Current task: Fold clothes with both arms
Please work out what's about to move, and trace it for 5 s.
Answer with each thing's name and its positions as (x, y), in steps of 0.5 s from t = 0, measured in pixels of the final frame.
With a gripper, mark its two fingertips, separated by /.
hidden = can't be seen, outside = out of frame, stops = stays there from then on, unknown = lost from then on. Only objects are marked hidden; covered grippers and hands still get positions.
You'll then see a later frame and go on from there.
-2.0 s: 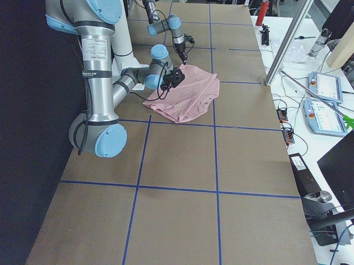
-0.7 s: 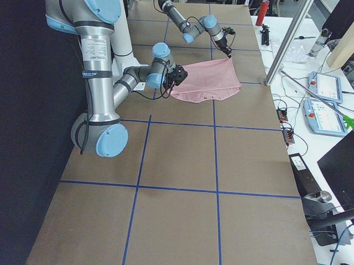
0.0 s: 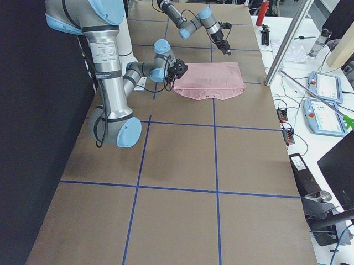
robot's left gripper: (223, 54)/(227, 55) (219, 53)/(223, 53) (219, 54)/(223, 54) (218, 54)/(222, 54) (218, 54)/(222, 54) (218, 53)/(222, 53) (212, 52)/(216, 52) (189, 58)/(193, 58) (174, 62)/(179, 64) (171, 64)/(175, 67) (172, 65)/(175, 66)
robot's right gripper: (182, 73)/(174, 83) (182, 77)/(175, 86) (182, 82)/(175, 90) (180, 85)/(175, 91) (180, 87)/(175, 92) (178, 90)/(177, 90) (178, 88)/(178, 88) stops

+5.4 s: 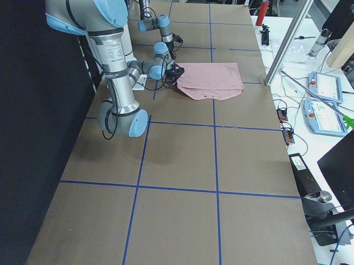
pink shirt: (209, 81) (208, 80) (206, 80) (201, 81) (205, 82) (208, 83) (212, 84) stops
robot's left gripper: (173, 65)/(173, 66) (173, 63)/(173, 63) (169, 51)/(169, 51) (179, 48)/(180, 48) (195, 50)/(195, 50) (217, 57)/(217, 58) (227, 54)/(231, 57) (221, 44)/(223, 48) (221, 21)/(219, 26) outside/(216, 0) outside
robot's right gripper: (177, 85)/(176, 85) (176, 85)/(176, 85) (170, 80)/(169, 80) (185, 74)/(185, 74) (204, 76)/(204, 77) (223, 84)/(223, 84) (241, 84)/(237, 90) (243, 91)/(239, 103) (245, 119)/(244, 134) (239, 158)/(246, 177) (220, 170)/(226, 190)

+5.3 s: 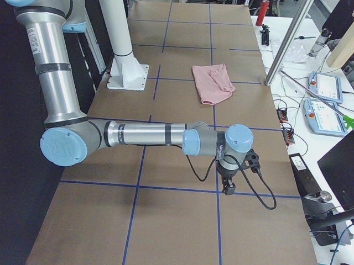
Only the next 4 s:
robot's left gripper: outside outside outside outside outside outside stops
robot's right gripper: (215, 173)/(220, 193) (213, 173)/(217, 193) (211, 173)/(216, 193) (206, 177)/(210, 196) stops

